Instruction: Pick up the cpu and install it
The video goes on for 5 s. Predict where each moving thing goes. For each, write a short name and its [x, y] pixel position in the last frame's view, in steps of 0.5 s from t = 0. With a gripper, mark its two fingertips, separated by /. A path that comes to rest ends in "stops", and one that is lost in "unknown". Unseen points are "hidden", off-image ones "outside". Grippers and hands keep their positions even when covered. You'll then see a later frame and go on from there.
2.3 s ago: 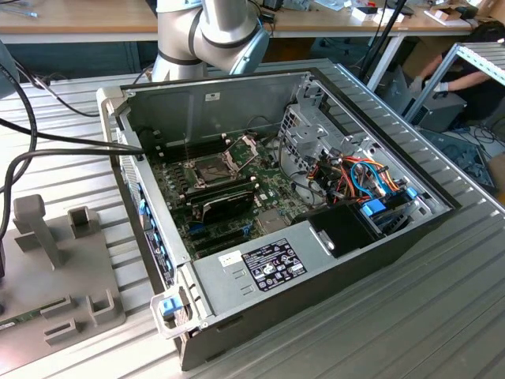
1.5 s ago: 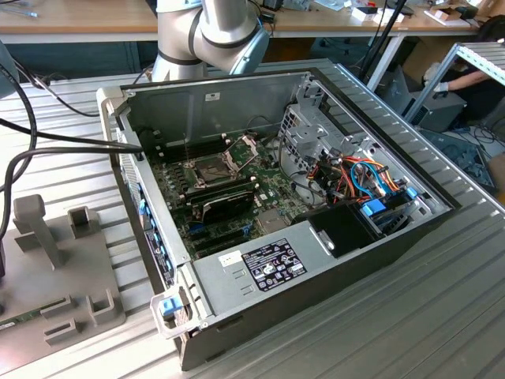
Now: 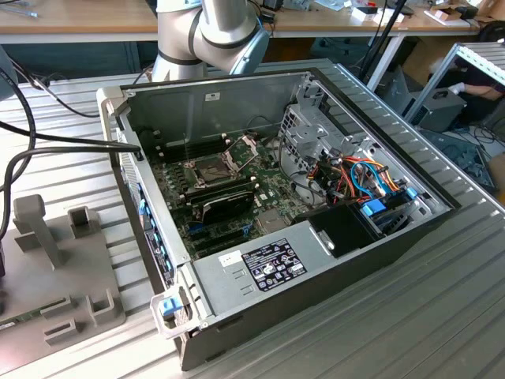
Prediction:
gripper: [3, 290]/outside [4, 291]/outside [4, 291]/outside [4, 291]/outside [2, 292]/outside [2, 292]/outside [1, 291]/outside outside outside outside outside

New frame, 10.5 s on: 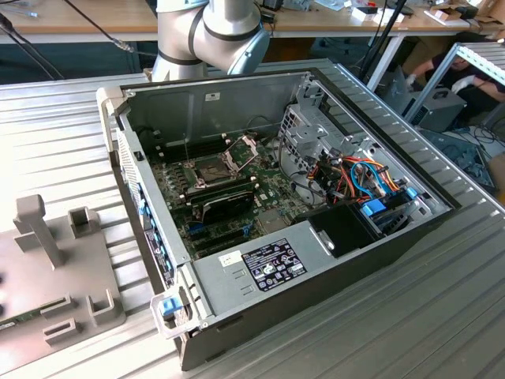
silver square CPU: hidden hidden hidden hidden hidden [5, 184] [29, 179] [52, 174] [77, 170] [104, 164] [129, 159]
gripper: outside outside outside outside [2, 192]/outside [31, 185]/outside [56, 180]/[6, 193] [80, 174]/[33, 187] [104, 169]/[60, 181] [124, 165]/[81, 176] [149, 159]/[110, 169]

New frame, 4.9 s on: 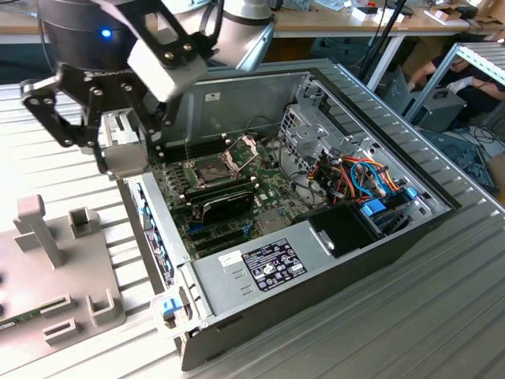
silver square CPU: [125, 159] [147, 155] [173, 150] [198, 145] [219, 141] [238, 137] [258, 133] [271, 132] [277, 131] [278, 131] [275, 127]
gripper: [141, 161]/[101, 171] [168, 155]/[130, 165] [188, 150]/[153, 159] [212, 145]/[179, 154] [230, 141]/[198, 149] [246, 137]/[216, 145] [266, 133]/[238, 140] [279, 130]/[252, 137] [286, 128]/[259, 135] [286, 128]/[260, 135] [284, 124]/[258, 131]

